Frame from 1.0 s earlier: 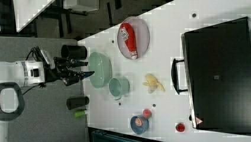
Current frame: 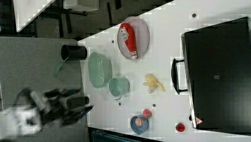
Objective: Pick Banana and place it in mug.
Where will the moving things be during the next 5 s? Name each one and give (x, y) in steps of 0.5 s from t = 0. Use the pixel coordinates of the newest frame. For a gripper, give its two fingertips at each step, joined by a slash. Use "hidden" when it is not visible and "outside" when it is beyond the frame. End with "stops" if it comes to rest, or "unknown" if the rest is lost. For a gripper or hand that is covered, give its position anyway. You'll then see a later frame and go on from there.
peeled yellow plush banana: (153, 83) (153, 83) (153, 83) (153, 84) (134, 83) (113, 82) (93, 81) (87, 92) (91, 96) (104, 92) (117, 88)
black two-finger gripper: (80, 90)/(93, 106) (108, 90)/(117, 101) (135, 90)/(142, 96) (162, 90)/(166, 92) (143, 89)/(146, 90) (122, 88)/(125, 90) (101, 87)/(104, 89) (94, 97)/(96, 99) (93, 100)/(96, 102) (99, 95)/(104, 99) (105, 90)/(112, 95)

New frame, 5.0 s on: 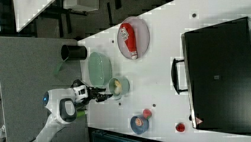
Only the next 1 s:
black two-finger gripper: (106, 89)/(113, 95) (89, 83)/(97, 93) (72, 78)/(82, 92)

